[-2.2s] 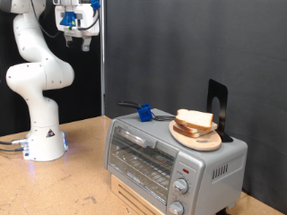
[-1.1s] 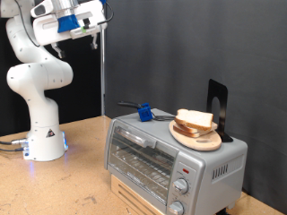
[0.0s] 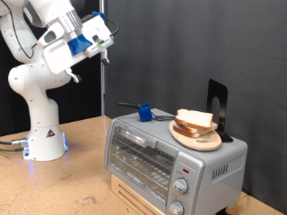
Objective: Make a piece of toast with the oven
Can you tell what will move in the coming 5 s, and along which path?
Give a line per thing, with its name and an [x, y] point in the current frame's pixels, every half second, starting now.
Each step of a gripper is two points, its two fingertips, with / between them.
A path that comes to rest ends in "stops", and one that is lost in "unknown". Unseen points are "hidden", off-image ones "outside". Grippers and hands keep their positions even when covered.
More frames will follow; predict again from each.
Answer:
glass oven door with silver handle: [140, 161] [140, 161] [140, 161] [140, 161] [140, 161] [140, 161] [136, 163] [131, 168] [129, 171] [129, 171] [127, 173]
gripper: [81, 81]/[105, 67] [88, 98]/[112, 83] [90, 108]/[114, 94] [93, 115]/[117, 101] [98, 133]/[123, 120] [99, 140]/[123, 128] [95, 144]/[120, 132] [82, 159]/[109, 149] [73, 167]/[101, 157] [75, 164]/[102, 152] [71, 162]/[99, 150]

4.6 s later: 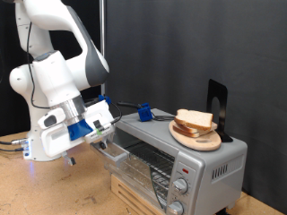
glass oven door with silver handle: [129, 171] [126, 174] [123, 177] [119, 184] [114, 193] [113, 196] [111, 199] [109, 202] stops
gripper: [76, 163]/[102, 150] [70, 162]/[98, 150] [59, 171]/[89, 162] [49, 182]/[80, 174] [40, 199]/[71, 192] outside/[69, 210] [38, 212]/[69, 202] [34, 199]/[66, 191] [41, 192]/[72, 181] [56, 162]/[82, 144] [55, 132]/[78, 112]

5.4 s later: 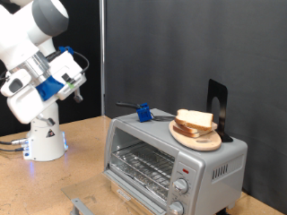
gripper: [54, 123]/[78, 103] [79, 95]/[94, 74] [89, 81]/[99, 67] [107, 71]/[110, 59] [123, 59]/[122, 51] [127, 59]/[126, 52] [135, 71]/[134, 66] [136, 83]/[137, 77] [137, 97]/[138, 92] [140, 110]/[141, 104] [144, 114]/[144, 108]

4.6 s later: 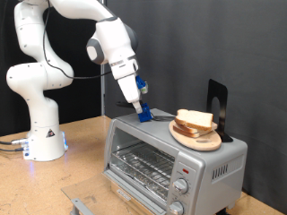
gripper: [140, 112]/[141, 106] [145, 114]/[145, 108] [145, 116]/[145, 109] [146, 118]/[146, 111] [147, 116]/[147, 111] [146, 116]/[146, 111] [146, 116]/[146, 112] [145, 118]/[145, 112] stops

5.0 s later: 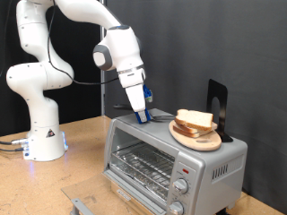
gripper: [144, 120]/[144, 114] [144, 120]/[144, 114] [145, 118]/[144, 114] [144, 118]/[145, 114] [146, 124]/[148, 119] [148, 121]/[147, 111] [146, 102]/[144, 93] [146, 94]/[139, 88] [145, 93]/[136, 86] [139, 102]/[129, 96] [138, 108]/[128, 101]

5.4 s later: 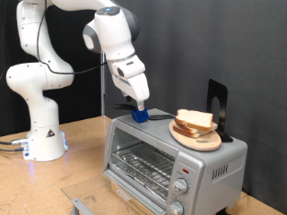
gripper: [140, 109]/[129, 101] [141, 114]/[131, 107] [142, 117]/[132, 109] [142, 117]/[133, 109] [140, 117]/[133, 111] [139, 117]/[134, 112] [139, 117]/[133, 112] [140, 119]/[132, 111] [141, 119]/[132, 111] stops

